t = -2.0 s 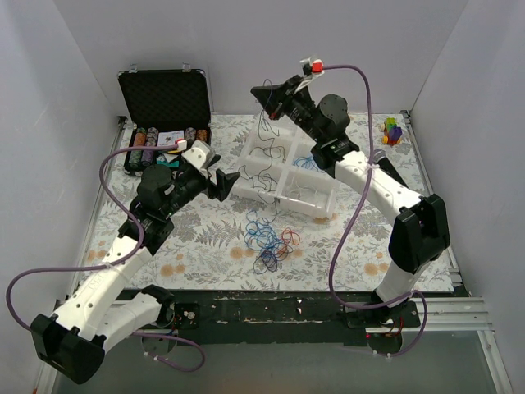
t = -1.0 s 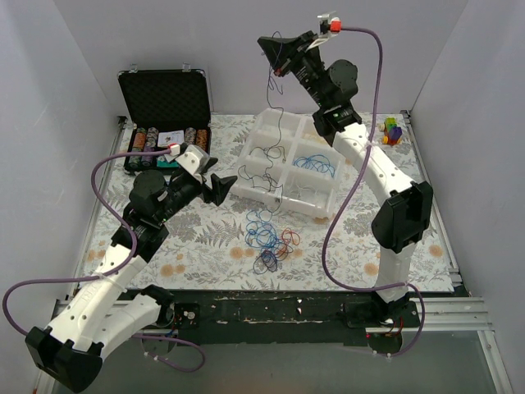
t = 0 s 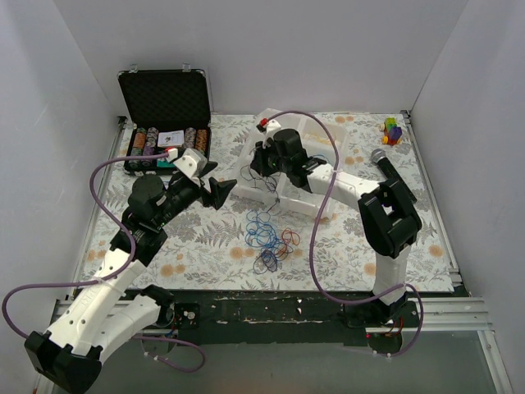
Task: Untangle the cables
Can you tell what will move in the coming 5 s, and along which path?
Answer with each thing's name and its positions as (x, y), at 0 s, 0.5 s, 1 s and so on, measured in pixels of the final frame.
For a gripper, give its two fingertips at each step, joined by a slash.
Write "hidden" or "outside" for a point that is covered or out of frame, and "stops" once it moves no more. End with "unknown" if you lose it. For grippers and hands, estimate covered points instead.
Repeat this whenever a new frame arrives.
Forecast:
blue cable: (260, 231) (260, 231) (260, 231) (260, 231) (260, 231) (260, 230) (260, 223) stops
robot's left gripper: (217, 163)/(236, 179) (216, 164)/(235, 179) (215, 165)/(234, 181) (216, 170)/(234, 186) (216, 171)/(234, 187) (215, 172)/(233, 189) (215, 172)/(233, 189) (219, 187)/(237, 204) (241, 204)/(256, 217) (248, 185)/(262, 195) (261, 200)/(262, 202)
robot's right gripper: (252, 165)/(253, 164) (252, 162)/(257, 160) (262, 199)/(270, 195) (263, 211)/(274, 208) (262, 209)/(273, 207) (264, 203)/(264, 203) (260, 179)/(260, 179) (255, 169)/(255, 169) (260, 175)/(260, 175) stops

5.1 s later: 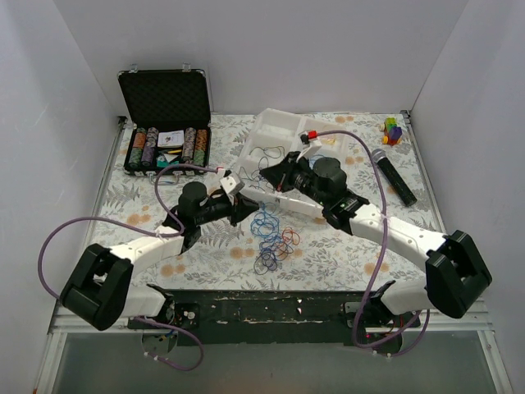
blue cable: (264, 222) (264, 222) (264, 222) (264, 223) (264, 225) (263, 226) (263, 225) (263, 226) (263, 225) (248, 203) (253, 186)
blue cable: (266, 227) (266, 227) (266, 227) (266, 227) (266, 228) (266, 228) (266, 228) (266, 228) (266, 228) (250, 210) (257, 194)
robot's left gripper: (258, 204)/(259, 207) (245, 203)/(247, 206) (236, 186)/(246, 200) (232, 182)/(243, 197) (228, 184)/(239, 198) (228, 184)/(239, 199) (229, 187)/(240, 202) (227, 188)/(238, 203) (227, 188)/(238, 203) (226, 190)/(237, 204) (226, 195)/(238, 208)
robot's right gripper: (262, 170)/(262, 170) (259, 171)/(259, 171) (253, 172)/(264, 171) (252, 194)/(267, 186) (258, 233)/(271, 223) (255, 226)/(258, 224) (247, 202)/(255, 196) (260, 221)/(271, 212) (265, 216)/(265, 216) (250, 200)/(250, 200) (256, 175)/(256, 175)

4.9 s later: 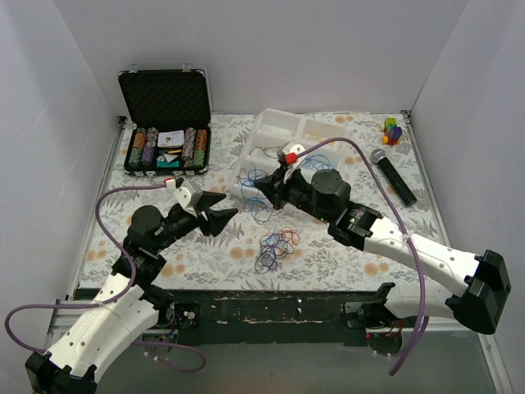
blue cable: (253, 190) (255, 176) (254, 175) (250, 184) (244, 195) (240, 203) (236, 211) (230, 207) (230, 198) (221, 175) (122, 86)
blue cable: (257, 199) (257, 183) (256, 181) (251, 190) (246, 203) (243, 213) (240, 224) (233, 226) (237, 216) (240, 209) (250, 224)
robot's left gripper: (226, 195)/(237, 208) (226, 193)/(239, 208) (229, 189)/(244, 209) (231, 181)/(246, 201) (237, 197)/(238, 199) (230, 208)/(231, 210) (228, 195)/(229, 197) (227, 183)/(228, 185) (224, 176)/(226, 178) (204, 143)/(206, 145) (123, 77)/(127, 78)
robot's right gripper: (254, 181)/(254, 181) (257, 159)/(257, 159) (257, 162)/(257, 162) (248, 174)/(248, 174) (251, 185)/(251, 185) (271, 172)/(271, 172) (253, 209)/(263, 197) (242, 219)/(252, 202) (232, 220)/(241, 207) (241, 215)/(241, 215) (246, 222)/(246, 222)

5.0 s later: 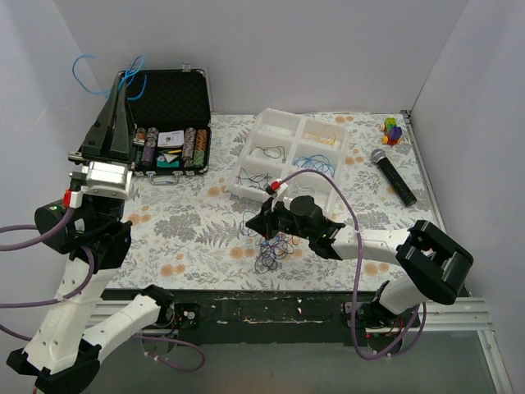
blue cable: (115, 80) (173, 137) (179, 149) (184, 156) (187, 160) (189, 162) (190, 162) (193, 164) (195, 166) (198, 170) (203, 174)
blue cable: (250, 225) (227, 169) (286, 150) (302, 152) (308, 138) (310, 133) (305, 148) (305, 156) (307, 158) (311, 161) (313, 164)
robot's left gripper: (121, 75)/(125, 76) (151, 109)/(154, 111) (158, 122)/(162, 123) (172, 130)/(174, 132) (172, 136)/(175, 137) (174, 138)/(177, 139) (176, 140)/(179, 141) (181, 140)/(184, 142) (184, 142)/(186, 144) (185, 144)/(188, 146) (189, 148)/(192, 150)
robot's right gripper: (246, 223)/(246, 223) (224, 166)/(224, 166) (292, 134)/(292, 134) (309, 135)/(309, 135) (307, 120)/(307, 120) (309, 114)/(309, 114) (307, 138)/(307, 138) (313, 158)/(313, 158) (316, 159)/(316, 159) (321, 162)/(321, 162) (301, 145)/(312, 144)

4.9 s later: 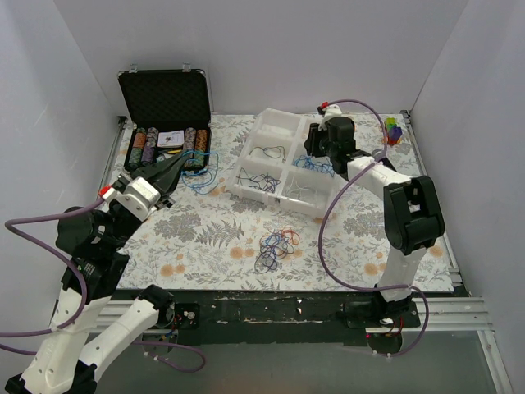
blue cable: (200, 172) (218, 182) (247, 191) (248, 191) (257, 171) (294, 158) (309, 156) (310, 157) (309, 159) stops
robot's left gripper: (189, 147)/(191, 150) (210, 161)/(211, 163) (239, 176)/(240, 178) (243, 174)/(244, 176) (237, 164)/(247, 179) (221, 160)/(239, 186) (217, 166)/(235, 192) (226, 188)/(240, 214) (237, 215)/(245, 240) (260, 257)/(258, 281) (267, 257)/(267, 274)
robot's right gripper: (305, 144)/(312, 143) (290, 146)/(308, 138) (276, 173)/(278, 152) (256, 186)/(254, 174) (256, 170)/(256, 170) (299, 141)/(299, 141) (314, 143)/(314, 143) (316, 164)/(316, 164) (304, 150)/(319, 145) (305, 184)/(321, 178) (302, 197)/(316, 192)

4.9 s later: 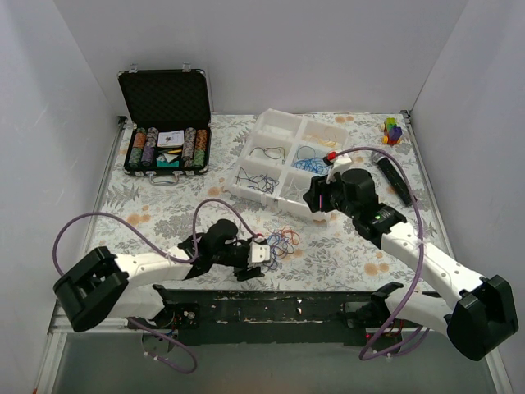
dark purple cable: (269, 255) (273, 246) (270, 228) (260, 197) (259, 177) (262, 173) (264, 161) (266, 150) (257, 155) (254, 171) (257, 164)
red cable: (283, 240) (284, 241) (275, 244) (251, 242) (246, 236) (261, 237) (257, 239) stops
short blue cable: (276, 245) (278, 243) (269, 241) (248, 233) (247, 222) (259, 225) (255, 237) (259, 238) stops
robot's left gripper: (265, 258)/(265, 275) (270, 261)/(270, 263) (277, 222)/(277, 225) (257, 171)/(258, 173) (252, 159)/(254, 162) (261, 160)/(262, 162) (259, 144)/(260, 146) (258, 111)/(260, 113) (248, 119)/(249, 120) (255, 127)/(257, 128) (255, 128)/(256, 129)
robot's right gripper: (303, 196)/(318, 191) (292, 214)/(304, 206) (280, 220)/(292, 212) (269, 234)/(280, 226) (263, 228)/(274, 216) (257, 219)/(260, 215) (265, 241)/(265, 241) (273, 241)/(273, 241) (287, 233)/(287, 233) (295, 227)/(295, 227) (320, 196)/(320, 196)

